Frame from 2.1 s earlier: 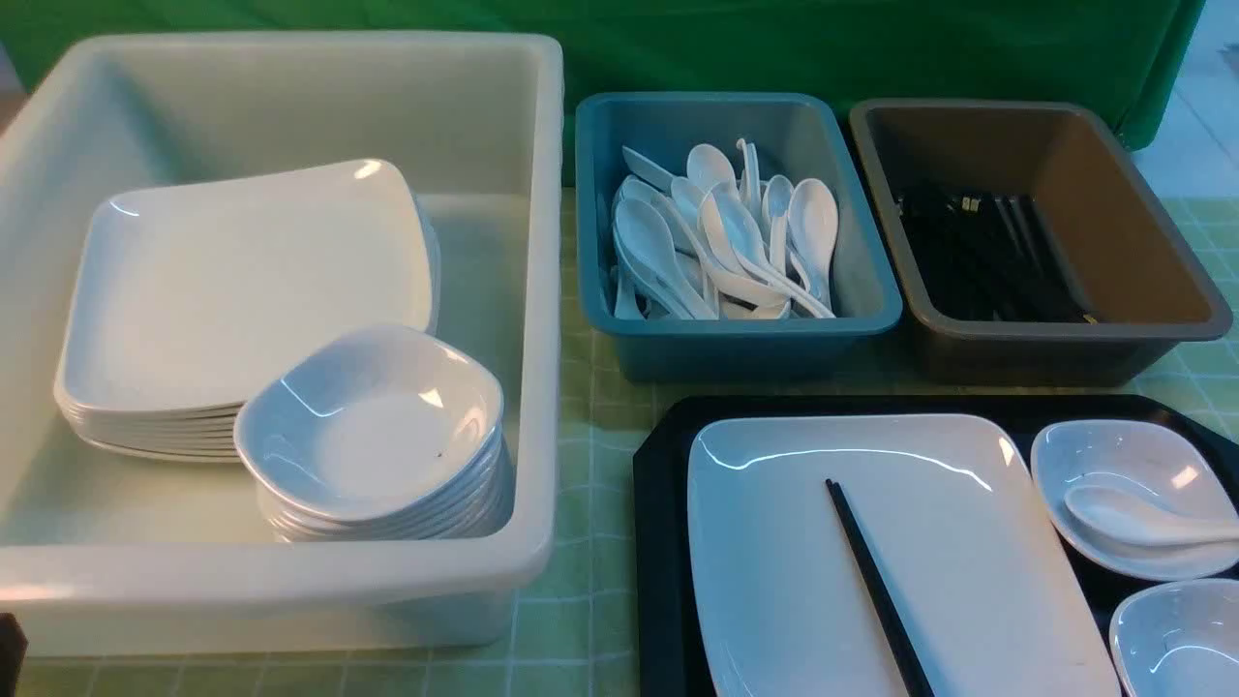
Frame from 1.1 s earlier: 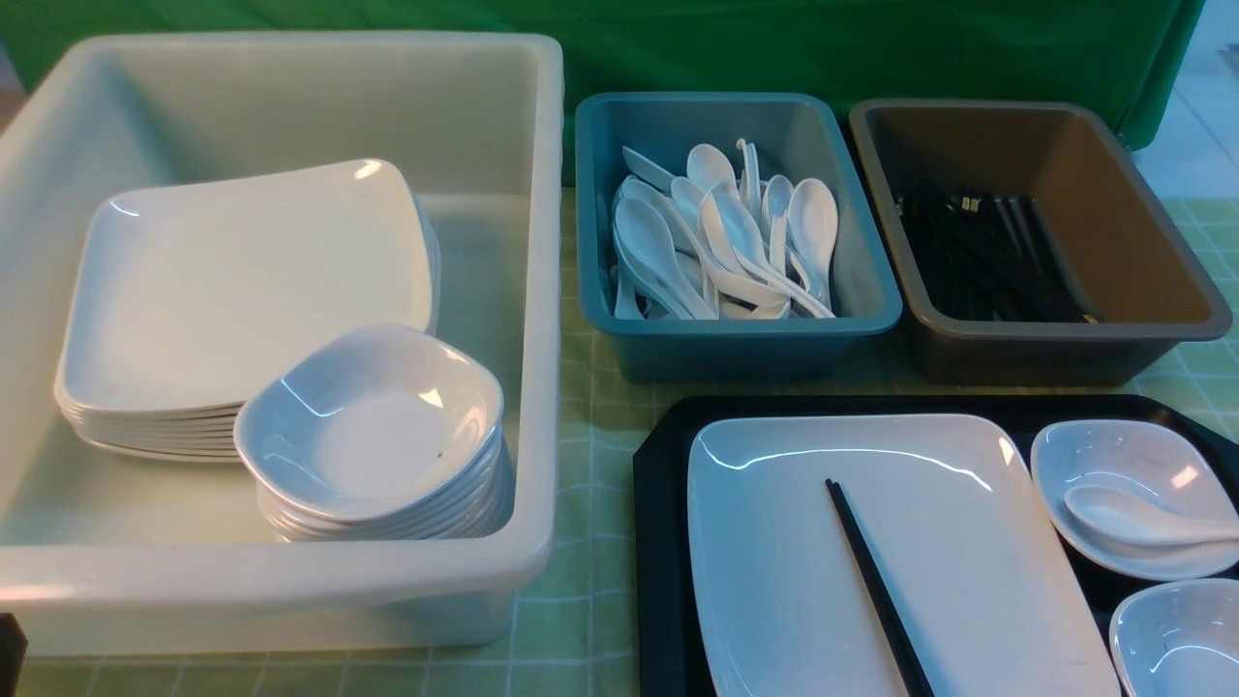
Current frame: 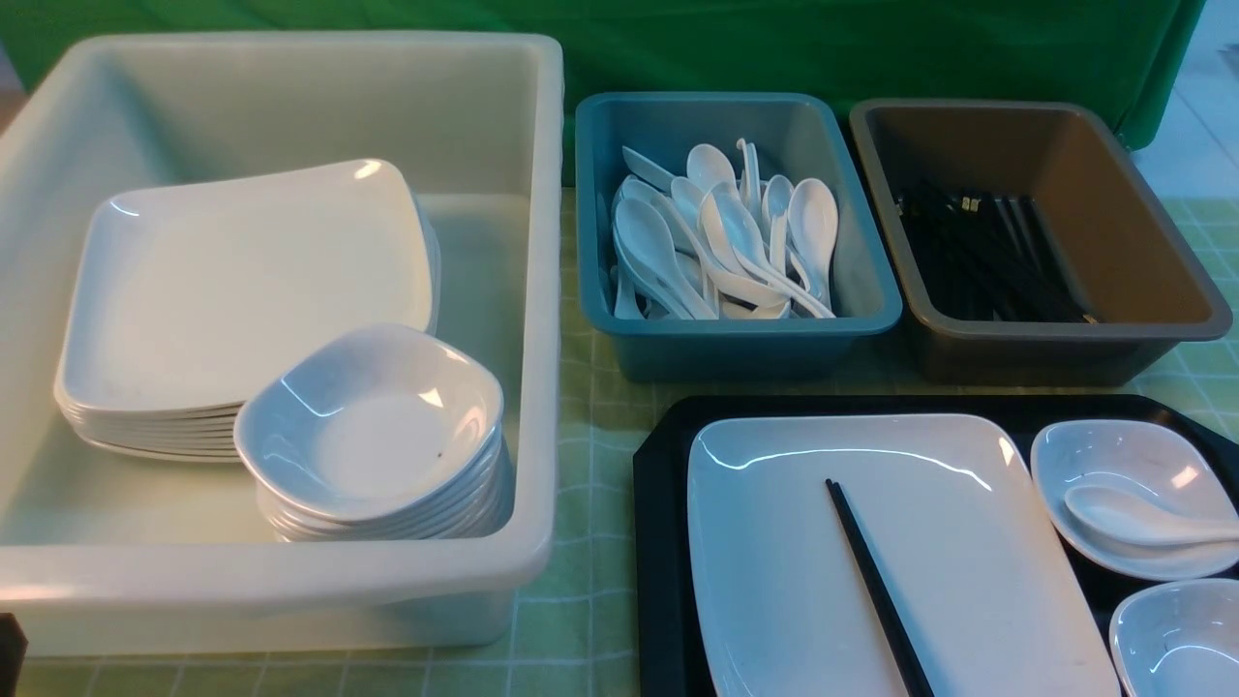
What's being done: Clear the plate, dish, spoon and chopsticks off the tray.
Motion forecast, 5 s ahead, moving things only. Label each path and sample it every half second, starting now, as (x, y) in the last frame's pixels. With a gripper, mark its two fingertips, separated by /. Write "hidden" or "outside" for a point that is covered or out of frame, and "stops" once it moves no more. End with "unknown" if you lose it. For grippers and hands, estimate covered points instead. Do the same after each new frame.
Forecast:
robot's right gripper: outside outside outside outside outside outside outside (896, 657)/(946, 622) (898, 682)/(944, 650) (902, 691)/(923, 677) (932, 676)/(946, 667)

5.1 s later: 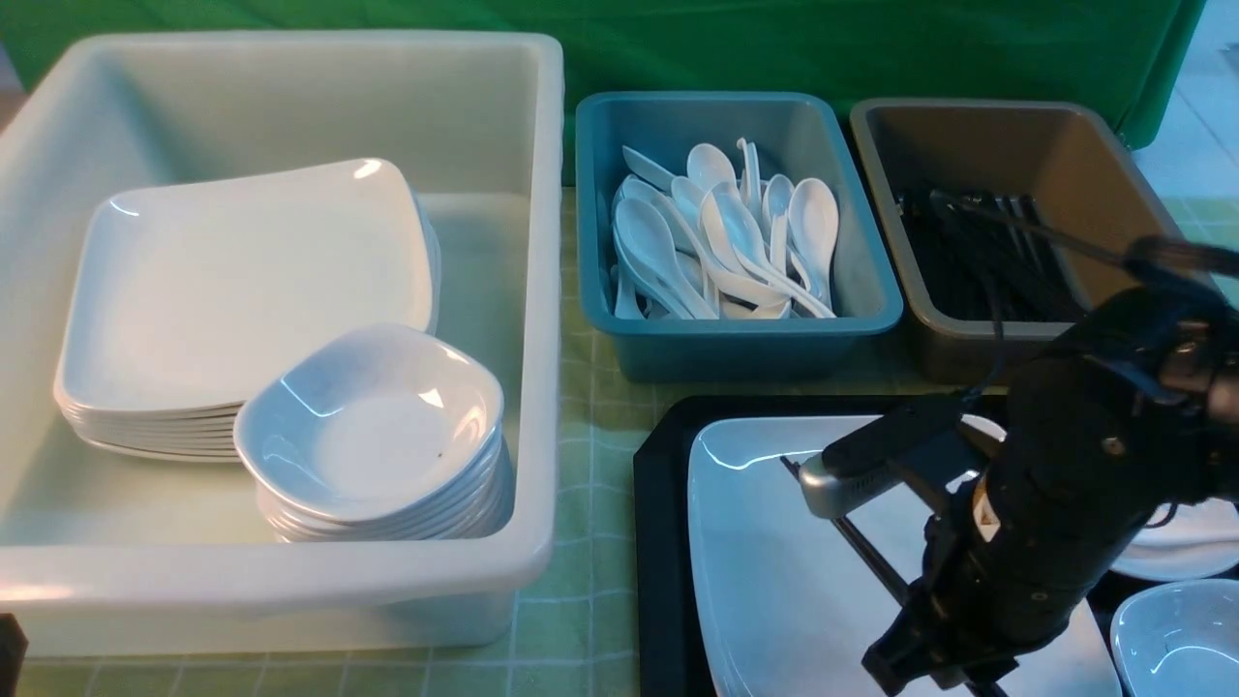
black chopsticks: (906, 596) (1022, 387) (1121, 175) (1062, 215) (1003, 256) (996, 256) stops
white soup spoon: (1150, 519) (1150, 519) (1150, 519) (1150, 519) (1150, 519) (1150, 519) (1150, 519) (1150, 519) (1149, 470) (1147, 348) (1145, 227)
robot's right gripper: (941, 666)/(955, 656) (1018, 432)/(1036, 425) (1112, 88)/(1129, 88) (998, 183)/(1013, 182) (996, 234)/(1031, 233) (1184, 177)/(1196, 174) outside outside outside outside outside

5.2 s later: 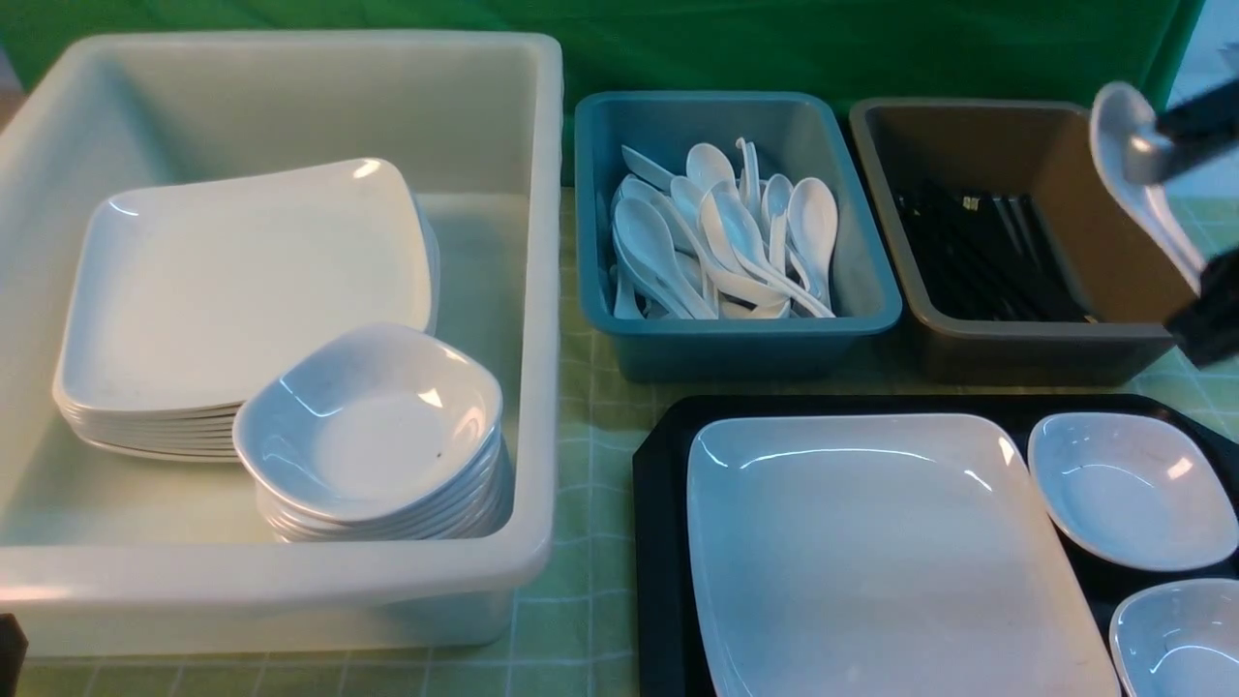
white soup spoon: (1144, 178) (800, 86) (693, 208) (672, 232) stops
robot's left gripper: outside/(0, 629) outside/(0, 629) outside/(0, 629) outside/(0, 629) outside outside (45, 359)/(45, 359) outside outside outside outside/(837, 667)
robot's right gripper: (1193, 351)/(1209, 343) (786, 196)/(807, 187) (830, 202)/(859, 189) (1182, 225)/(1183, 224) outside outside outside outside stops

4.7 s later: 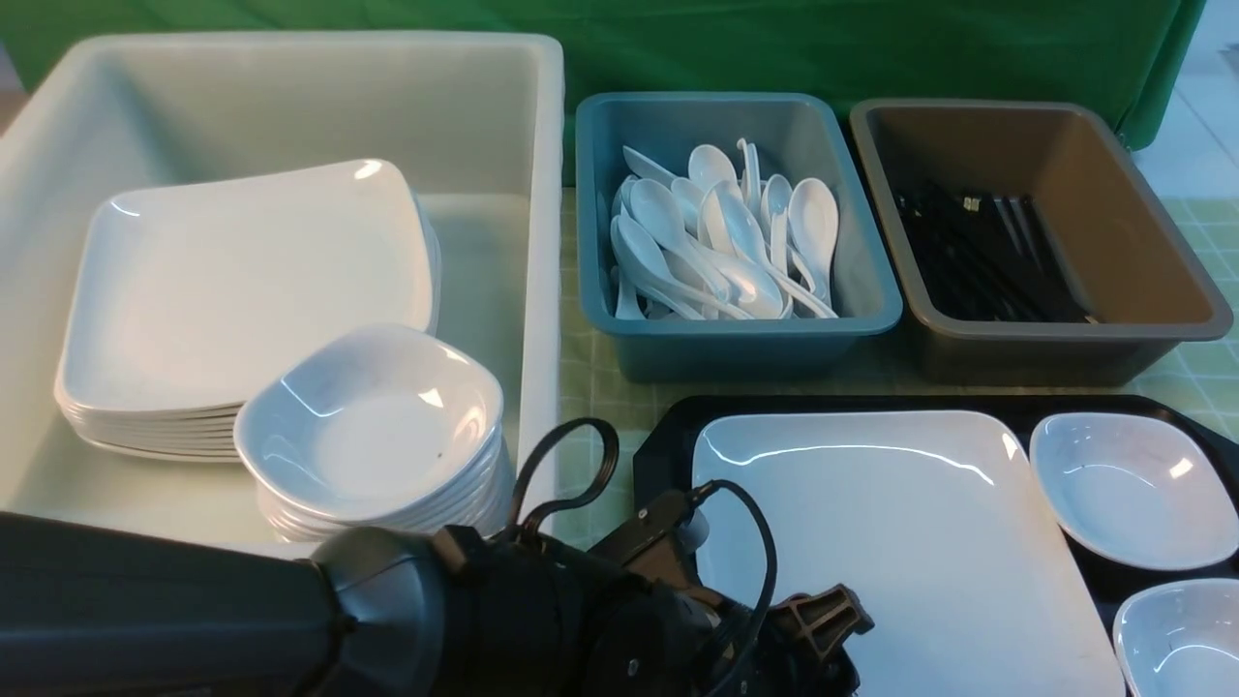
white square plate: (894, 567) (920, 553) (942, 556) (955, 512) (882, 322) (537, 139) (199, 111) (188, 186) (215, 237) (227, 264) (241, 276)
small white dish: (1134, 490) (1164, 491) (1193, 508) (1189, 509) (1157, 483) (1133, 488) stops
robot's left gripper: outside/(831, 693) outside/(816, 681) (801, 671)/(809, 665) (783, 617)/(788, 614) (659, 345)/(664, 341) (273, 153)/(276, 147) outside (5, 252)/(7, 247) (71, 323)/(73, 320) (80, 348)/(90, 334) (23, 395)/(100, 338)

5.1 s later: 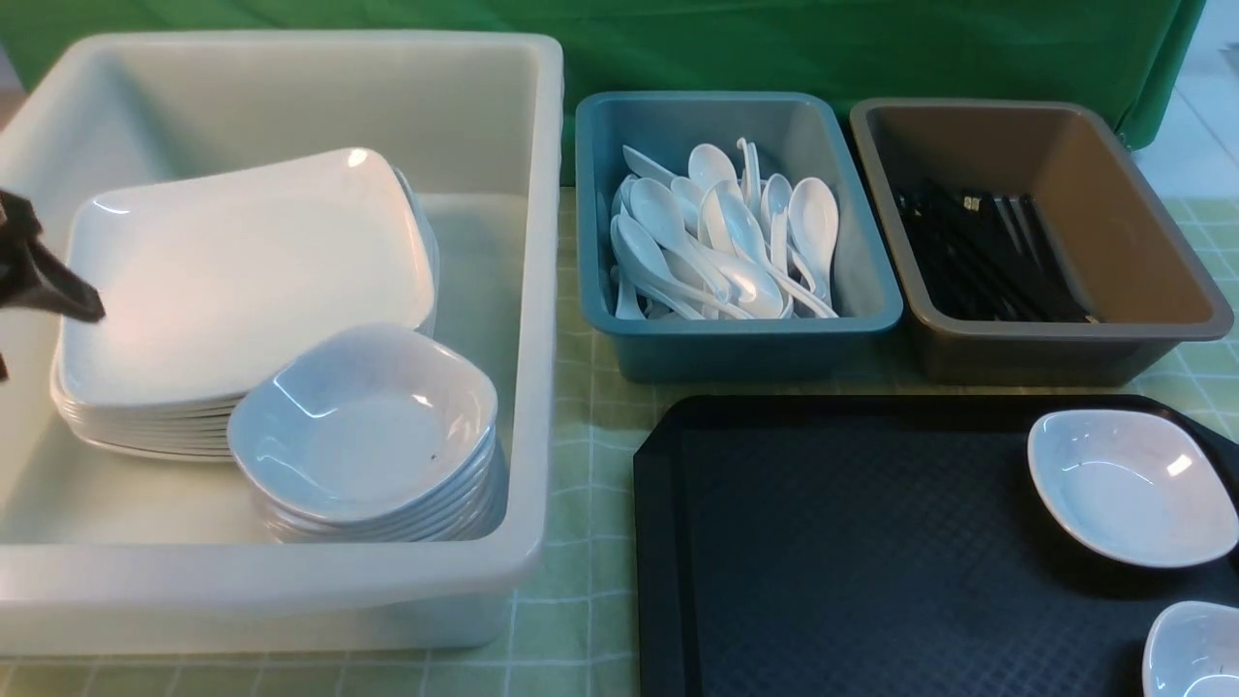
robot's left gripper: (5, 358)/(88, 304) (40, 316)/(44, 314) (61, 299)/(62, 299) (134, 333)/(135, 333) (62, 253)/(63, 253) (99, 371)/(100, 371) (39, 330)/(40, 330) (354, 263)/(354, 263) (895, 485)/(900, 485) (985, 498)/(1035, 509) (834, 341)/(836, 341)

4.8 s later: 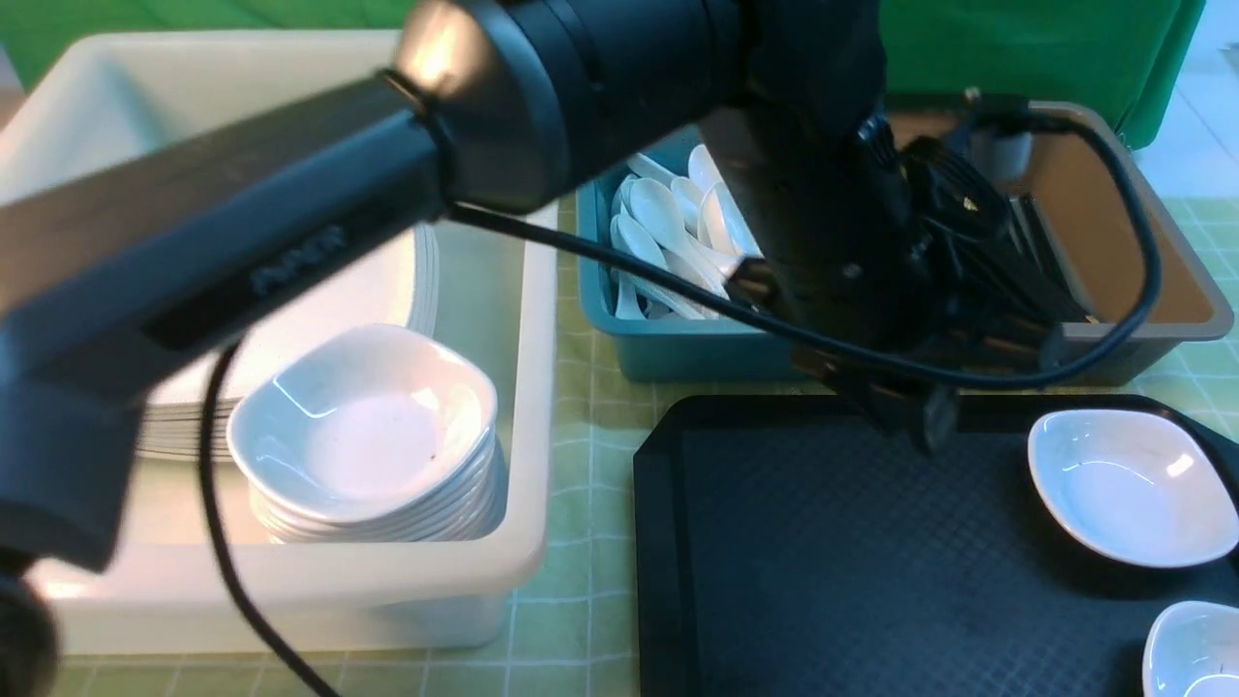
small white dish: (1216, 668) (1216, 668) hidden hidden (1210, 668) (823, 319) (426, 316) (366, 412) stops
robot's left gripper: (905, 414)/(938, 424) (666, 264)/(667, 264) (425, 272)/(426, 272) (412, 334)/(413, 334) (293, 266)/(294, 266) (106, 164)/(107, 164) (49, 156)/(50, 155) (49, 156)/(50, 155) (39, 163)/(40, 162) stops
robot's right gripper: outside outside/(1205, 694) outside outside (1192, 673)/(1197, 672) (823, 348)/(827, 346) (376, 384)/(379, 379) (357, 453)/(374, 421) (340, 266)/(381, 211) (1044, 276)/(1051, 271) (1064, 505)/(1122, 488)

